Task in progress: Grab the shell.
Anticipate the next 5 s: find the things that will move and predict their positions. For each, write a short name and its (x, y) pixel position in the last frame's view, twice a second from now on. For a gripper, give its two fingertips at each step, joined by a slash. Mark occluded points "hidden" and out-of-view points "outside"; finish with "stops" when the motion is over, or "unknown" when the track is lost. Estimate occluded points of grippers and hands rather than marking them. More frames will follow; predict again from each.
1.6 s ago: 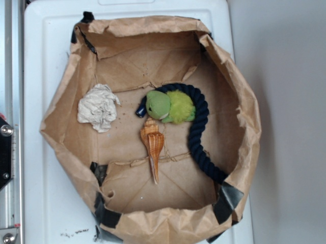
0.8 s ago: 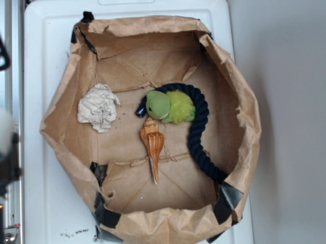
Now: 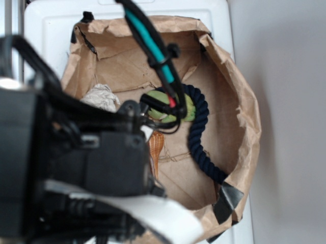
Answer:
black robot gripper: (92, 165)/(92, 211) (95, 138)/(104, 181) (105, 109)/(121, 150) (128, 86)/(144, 126) (149, 97)/(158, 134) (159, 104)/(166, 140) (168, 112)/(173, 145) (144, 114)/(147, 146) (127, 112)/(129, 142) (117, 113)/(119, 143) (134, 121)/(134, 153)

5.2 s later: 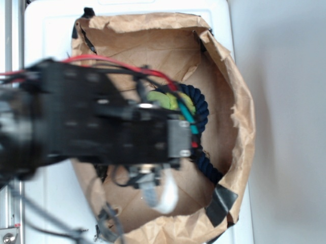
black robot gripper: (143, 125)/(143, 158) (166, 125)/(166, 158) (169, 125)/(169, 158) (173, 125)/(173, 157) (176, 125)/(176, 155) (171, 125)/(172, 151) (167, 125)/(169, 147) (160, 125)/(161, 142) (155, 125)/(157, 142) (152, 125)/(154, 142) (139, 128)/(139, 146)

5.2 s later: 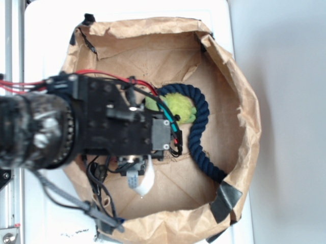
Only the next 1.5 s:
black robot gripper: (132, 130)/(132, 147) (133, 125)/(133, 143) (140, 105)/(144, 123) (143, 68)/(151, 86)

